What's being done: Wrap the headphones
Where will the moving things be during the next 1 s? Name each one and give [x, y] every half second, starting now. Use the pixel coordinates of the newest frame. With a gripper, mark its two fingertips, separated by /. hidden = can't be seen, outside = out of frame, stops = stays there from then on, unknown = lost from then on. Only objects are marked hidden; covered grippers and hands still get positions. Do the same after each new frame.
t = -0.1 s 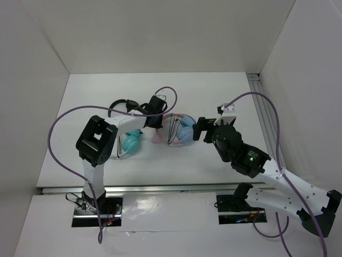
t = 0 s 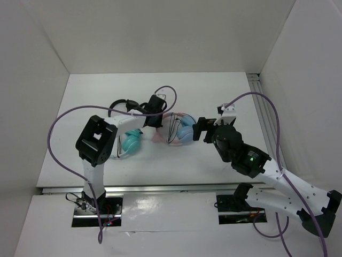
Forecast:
robot's left gripper: [157, 124]/[158, 124] [150, 121]/[156, 121] [152, 104]/[170, 106]

